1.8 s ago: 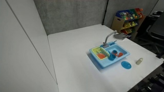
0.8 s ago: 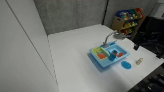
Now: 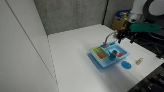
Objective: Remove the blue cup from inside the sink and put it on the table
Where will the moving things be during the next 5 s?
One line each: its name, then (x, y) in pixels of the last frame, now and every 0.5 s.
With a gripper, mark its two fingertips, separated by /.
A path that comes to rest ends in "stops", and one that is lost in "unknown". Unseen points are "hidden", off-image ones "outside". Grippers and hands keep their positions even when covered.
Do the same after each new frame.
gripper: (131, 43)/(120, 43) (125, 44)/(115, 44) (124, 44)/(114, 44) (122, 44)/(112, 43) (120, 46)/(112, 46) (118, 48)/(110, 47) (116, 49)/(108, 48) (116, 51)/(108, 50) (115, 52)/(108, 51) (113, 52)/(110, 51) (112, 49)/(112, 49)

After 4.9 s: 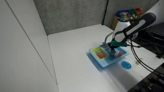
small blue cup: (113, 51) (114, 47) (119, 47) (128, 49) (135, 51) (136, 53) (136, 54) (137, 51) (136, 50) (136, 50) (136, 52)
gripper: (112, 50)/(112, 50) (112, 46)/(112, 46) (117, 44)/(116, 43) (126, 46)/(126, 46) (135, 50)/(134, 50) (135, 52)/(134, 52) (135, 52)/(135, 52) (136, 50)/(135, 50) (135, 49)/(135, 49) (135, 49)/(135, 48) (135, 51)/(135, 51)

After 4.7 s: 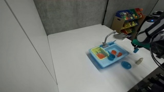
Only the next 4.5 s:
small blue cup: (136, 50) (136, 53) (136, 54) stops
gripper: (135, 49)/(135, 49) (135, 51)/(135, 51) (135, 53)/(135, 53) (135, 53)/(134, 53) (136, 52)/(130, 50) (135, 49)/(127, 46) (135, 49)/(125, 47) (136, 48)/(126, 47) (140, 46)/(129, 48) (152, 38)/(139, 39)

